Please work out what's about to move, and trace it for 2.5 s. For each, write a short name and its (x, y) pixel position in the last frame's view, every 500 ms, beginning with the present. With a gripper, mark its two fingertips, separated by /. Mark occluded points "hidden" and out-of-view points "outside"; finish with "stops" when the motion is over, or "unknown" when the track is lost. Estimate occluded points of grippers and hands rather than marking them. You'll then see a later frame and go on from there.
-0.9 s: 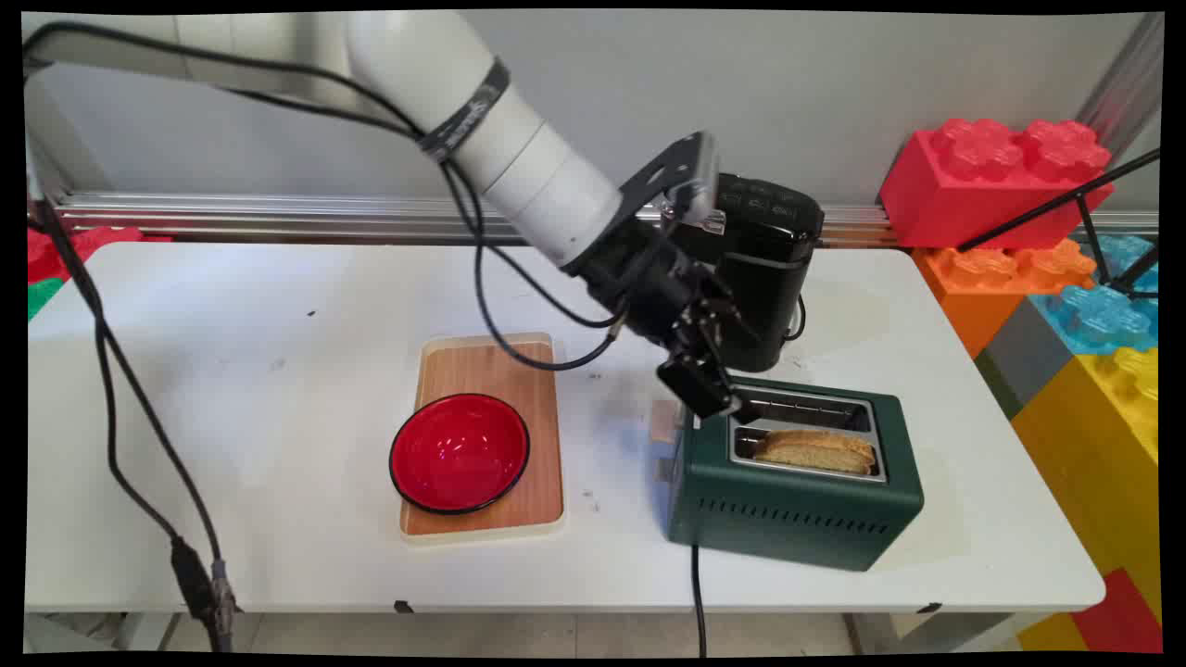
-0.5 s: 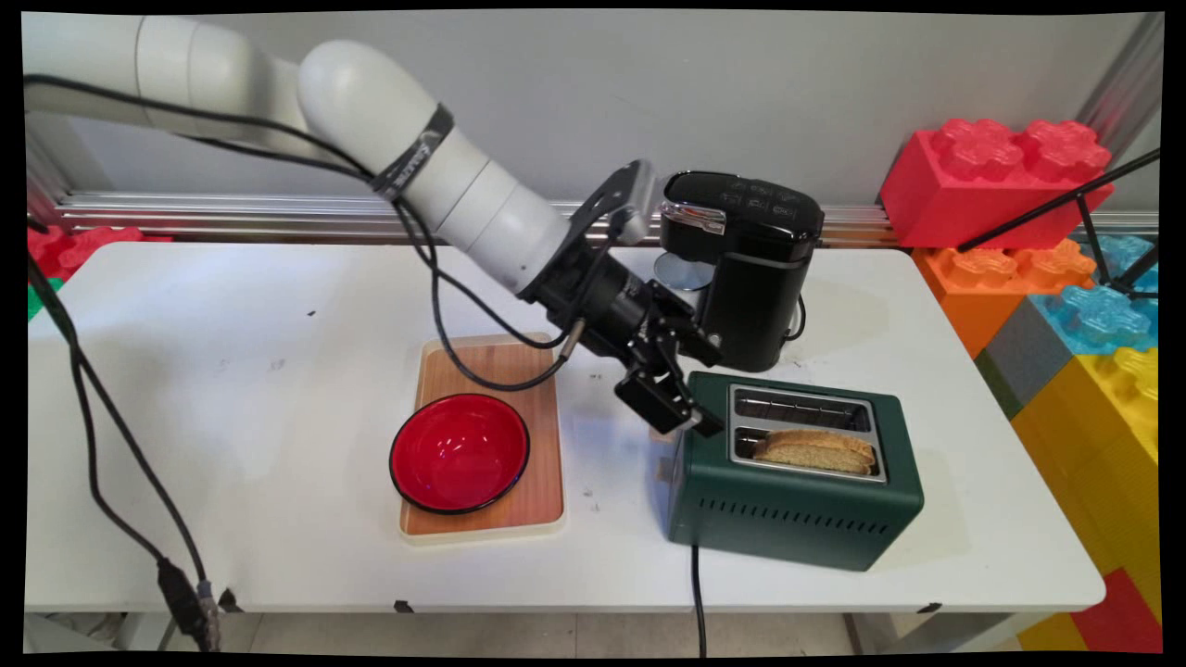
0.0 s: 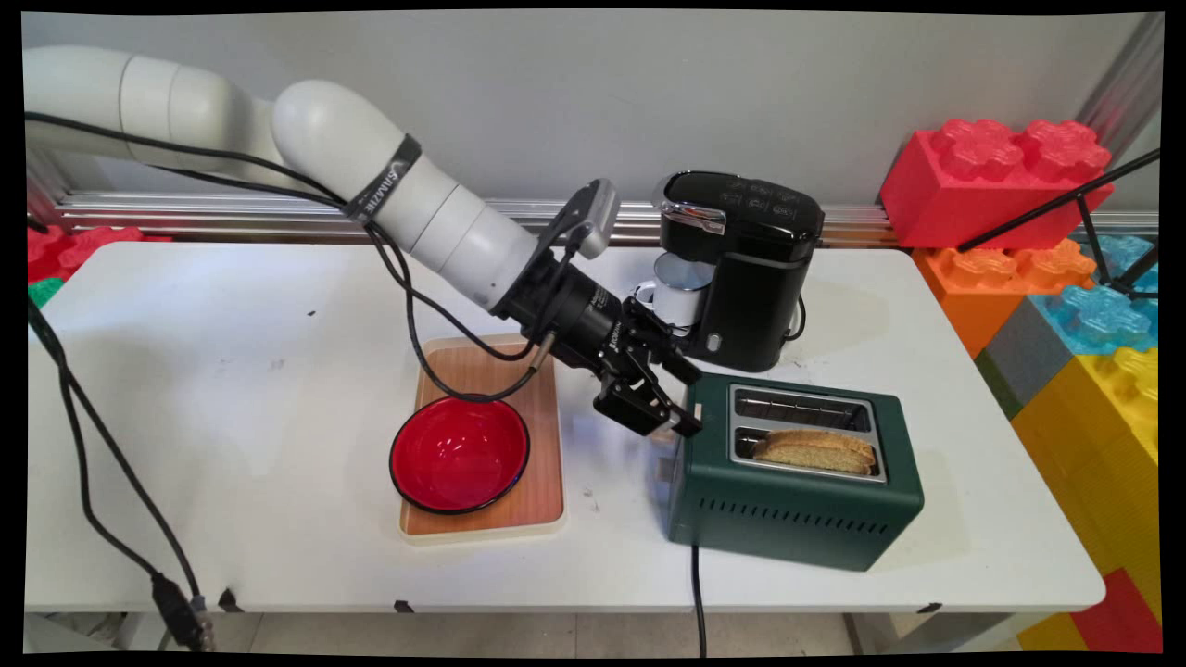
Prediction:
wooden toaster lever: (663, 422) (663, 422) (662, 425) (661, 430) (659, 442) (658, 450)
black robot gripper: (695, 430)/(697, 378) (691, 414)/(695, 402) (683, 419)/(687, 410) (675, 427)/(679, 417) (669, 438)/(673, 429) (663, 446)/(667, 437)

